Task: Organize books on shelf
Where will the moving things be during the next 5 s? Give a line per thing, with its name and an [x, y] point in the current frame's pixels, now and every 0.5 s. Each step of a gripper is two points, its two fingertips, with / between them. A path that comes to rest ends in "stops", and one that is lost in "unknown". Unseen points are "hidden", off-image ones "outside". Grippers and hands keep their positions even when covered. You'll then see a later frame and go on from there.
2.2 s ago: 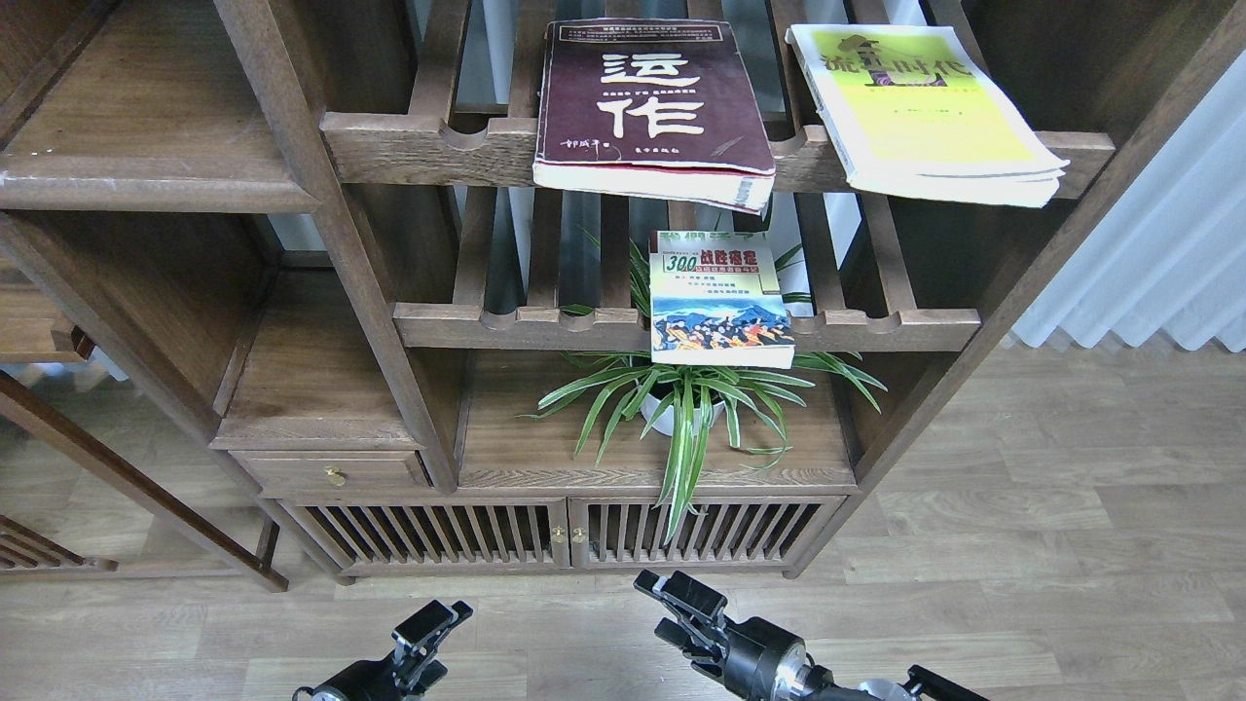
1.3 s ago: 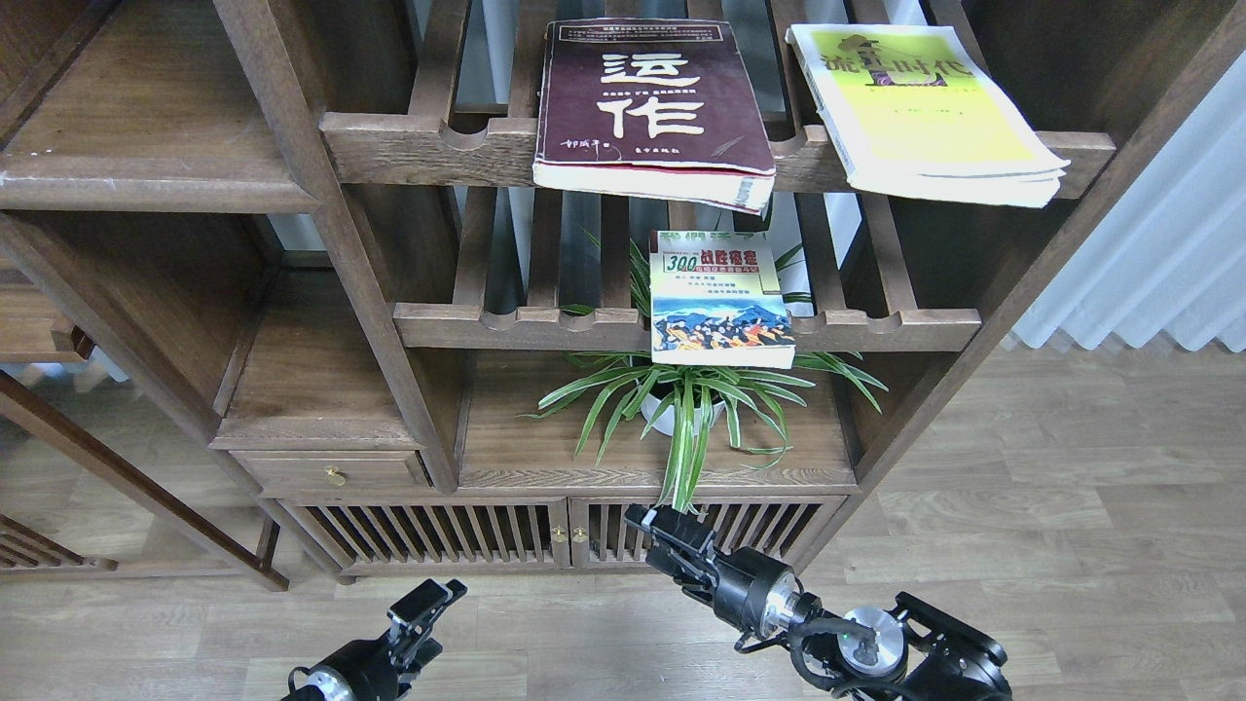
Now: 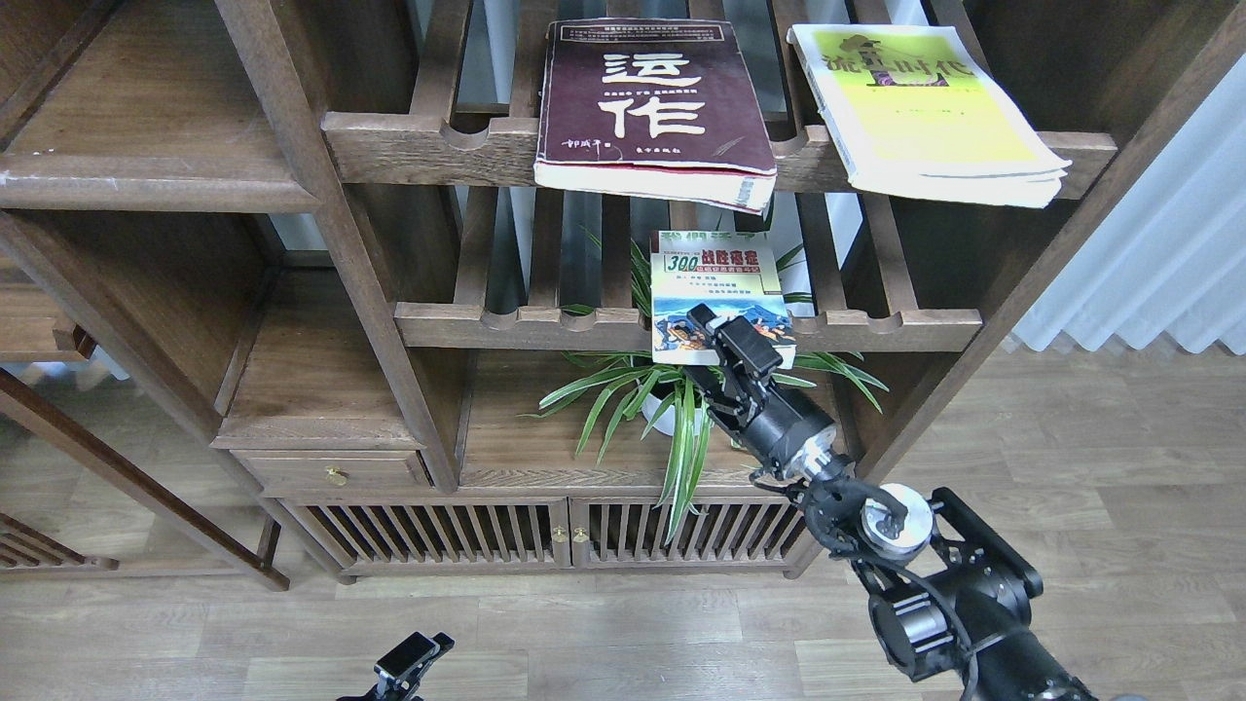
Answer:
small book with blue mountain cover: [720, 298] [721, 294] [726, 289] [722, 343] [695, 480] [673, 493] [647, 534] [623, 562] [616, 556] stops
robot's left gripper: [421, 651]/[475, 697] [421, 650]/[475, 696] [421, 651]/[475, 697] [422, 651]/[476, 697] [487, 620]/[539, 672] [520, 587]/[575, 647] [476, 528]/[535, 582] [555, 519]/[616, 574] [574, 539]/[632, 597] [581, 535]/[631, 588] [602, 515]/[623, 536]
robot's right gripper: [721, 318]/[659, 357] [716, 308]/[679, 328] [710, 298]/[708, 299] [690, 395]/[687, 397] [685, 515]/[683, 517] [659, 531]/[657, 533] [626, 589]/[625, 590] [615, 603]/[613, 604] [608, 596]/[606, 598] [604, 595]/[602, 597] [594, 607]/[593, 609]

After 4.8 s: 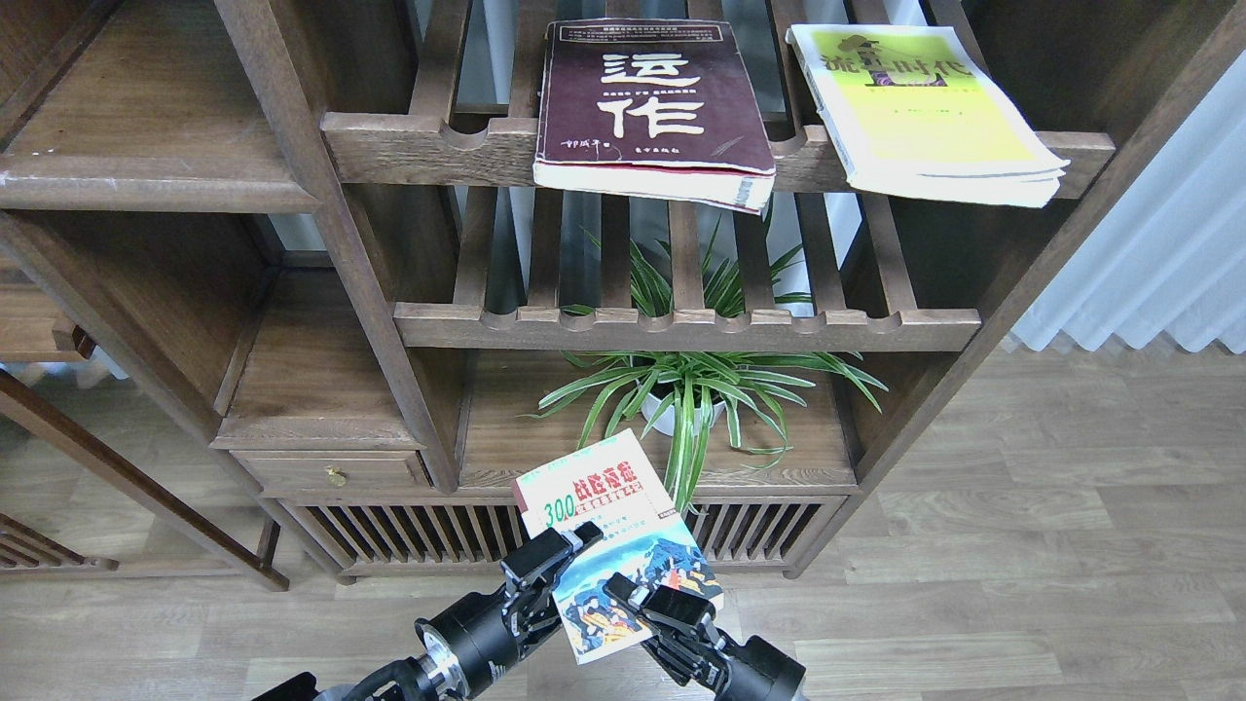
small book with blue mountain cover: [619, 547] [627, 551] [637, 554] [491, 569] [337, 556] [177, 431] [92, 307] [32, 153] [44, 83] [75, 52] [89, 17]
robot's left gripper: [597, 523]/[630, 557] [618, 521]/[620, 523] [627, 518]/[628, 519] [495, 534]/[496, 535] [316, 520]/[318, 522] [160, 387]/[162, 391] [65, 232]/[68, 237] outside outside outside outside
robot's right gripper: [597, 603]/[595, 604] [591, 613]/[589, 616] [615, 585]/[564, 663] [644, 562]/[595, 629] [655, 566]/[607, 631] [658, 567]/[610, 631] [660, 564]/[612, 628] [662, 565]/[614, 628] [664, 567]/[616, 631] stops

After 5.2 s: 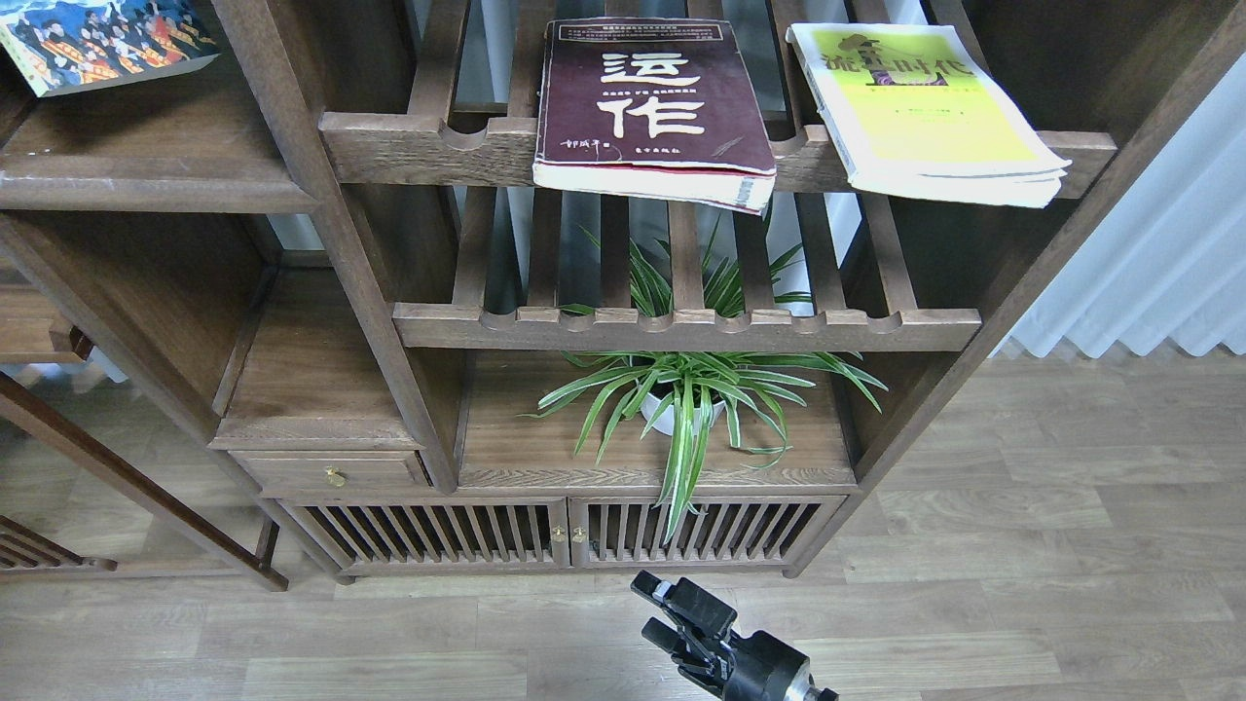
small book with blue mountain cover: [93, 4] [132, 49] [140, 69] [154, 82] stops
robot's left gripper: outside outside outside outside outside/[90, 10] outside/[79, 95] [85, 194]/[133, 304] [243, 464]/[275, 549] [363, 568]/[407, 632] [359, 581]/[403, 645] [346, 586]/[391, 648]
robot's right gripper: [664, 577]/[616, 641] [664, 578]/[616, 642] [664, 579]/[616, 642] [664, 578]/[616, 642] [666, 581]/[618, 645] [667, 581]/[619, 644] [667, 580]/[619, 644] [663, 539]/[613, 602] [688, 362]/[625, 421] [794, 245]/[713, 291] [893, 189]/[802, 221]

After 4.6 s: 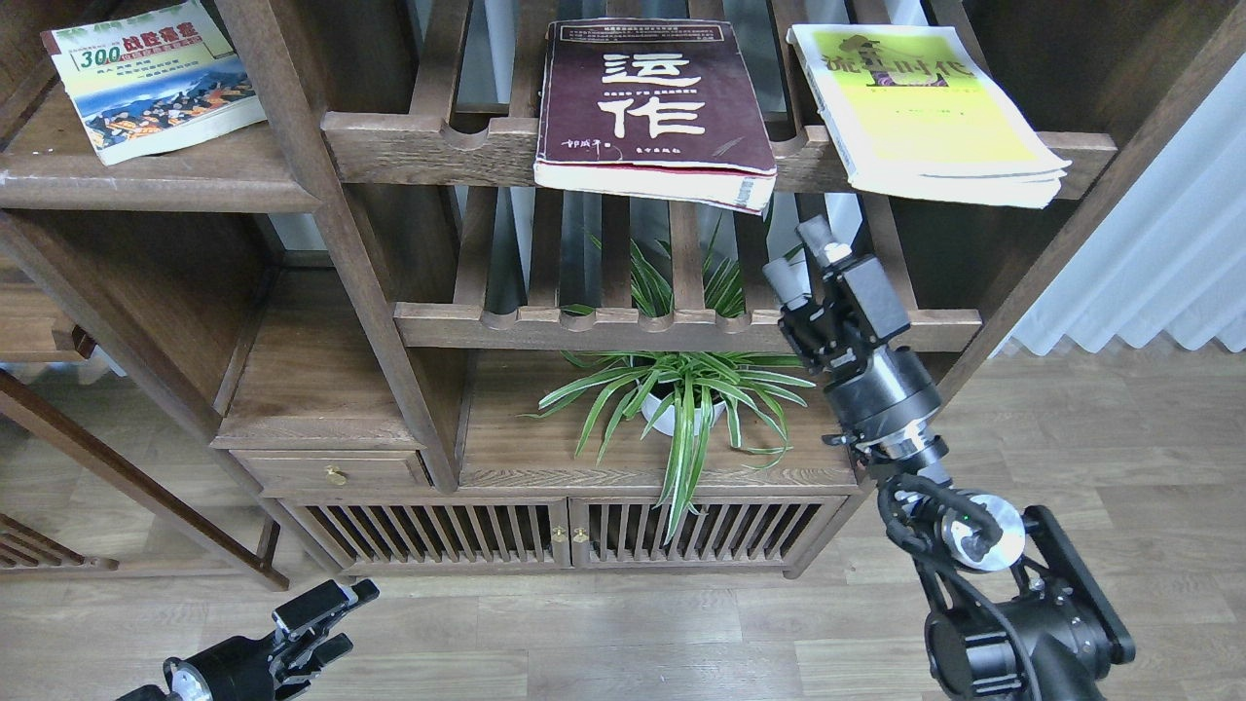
yellow-green book: [925, 111] [925, 111] [926, 108] [931, 102] [979, 92] [948, 240] [845, 423] [745, 452] [650, 475] [645, 469] [634, 446]
robot's left gripper: [351, 586]/[396, 649] [342, 588]/[387, 649] [343, 588]/[388, 650] [336, 596]/[382, 657] [335, 597]/[381, 657] [336, 614]/[383, 674] [388, 609]/[435, 667] [455, 513]/[512, 568] [551, 476]/[610, 533] [615, 455]/[663, 501] [610, 402]/[611, 402]
robot's right gripper: [826, 219]/[741, 261] [915, 180]/[823, 211] [977, 148]/[880, 180] [945, 105]/[892, 126] [957, 97]/[956, 98] [1003, 290]/[1002, 291] [852, 479]/[852, 479] [734, 498]/[734, 498] [650, 507]/[650, 507] [638, 519]/[638, 519] [638, 515]/[636, 517]

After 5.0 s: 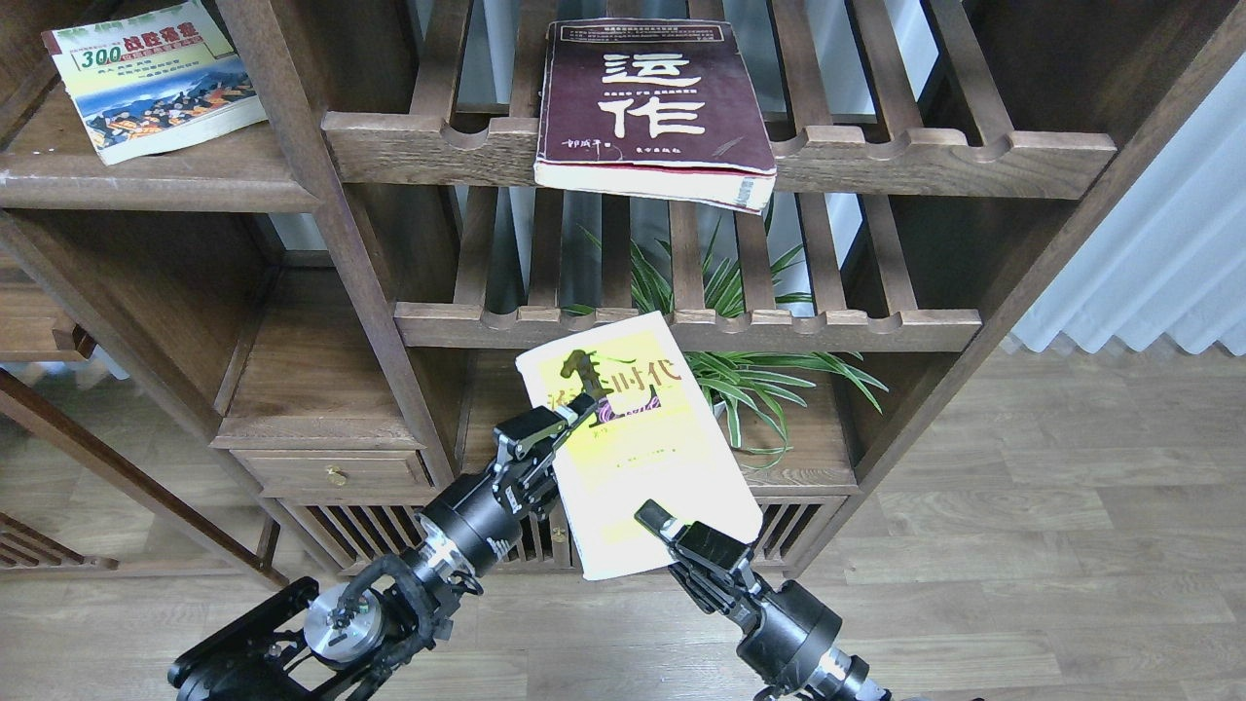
small book with blue mountain cover: [154, 82] [154, 82] [154, 82] [154, 82] [154, 82] [154, 82] [154, 82] [154, 82] [154, 82] [154, 82] [80, 110]
yellow-green book: [637, 446] [529, 467] [421, 488] [251, 430] [73, 225] hidden hidden [66, 14] [140, 24] [121, 38] [48, 69]
robot's left gripper: [610, 402]/[610, 403] [633, 417]/[634, 418] [430, 454]/[430, 455] [244, 395]/[245, 397] [57, 174]/[58, 178] outside outside outside outside outside outside
robot's right gripper: [637, 516]/[636, 517] [673, 479]/[613, 550] [679, 490]/[623, 557] [672, 480]/[619, 546] [673, 469]/[620, 534] [673, 456]/[619, 521] [673, 460]/[619, 525] [675, 466]/[621, 531] [675, 473]/[621, 537] [674, 475]/[621, 539] [667, 481]/[614, 547]

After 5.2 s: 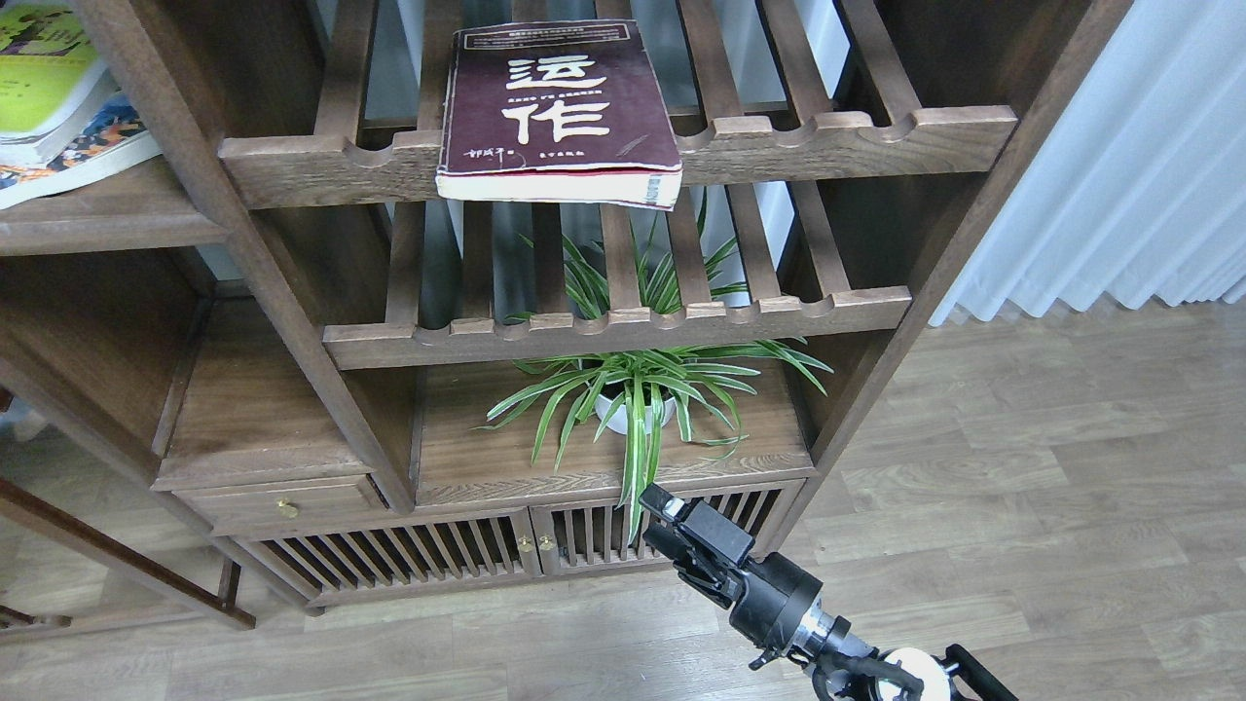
small book with blue mountain cover: [47, 123] [81, 109] [94, 105] stops
yellow-green book: [19, 80] [50, 68] [60, 64] stops
robot's left gripper: outside outside/[20, 99] outside/[68, 95] outside/[106, 74] outside outside [102, 544]/[132, 630] [332, 627]/[370, 697] [345, 646]/outside [335, 652]/outside [321, 656]/outside
robot's right gripper: [667, 481]/[614, 547] [663, 487]/[611, 554] [663, 489]/[611, 556] [667, 499]/[614, 566] [666, 501]/[614, 567] [678, 488]/[622, 549] [672, 414]/[608, 477] [648, 341]/[579, 411] [626, 240]/[555, 314] [623, 173]/[546, 251] [631, 122]/[554, 199]

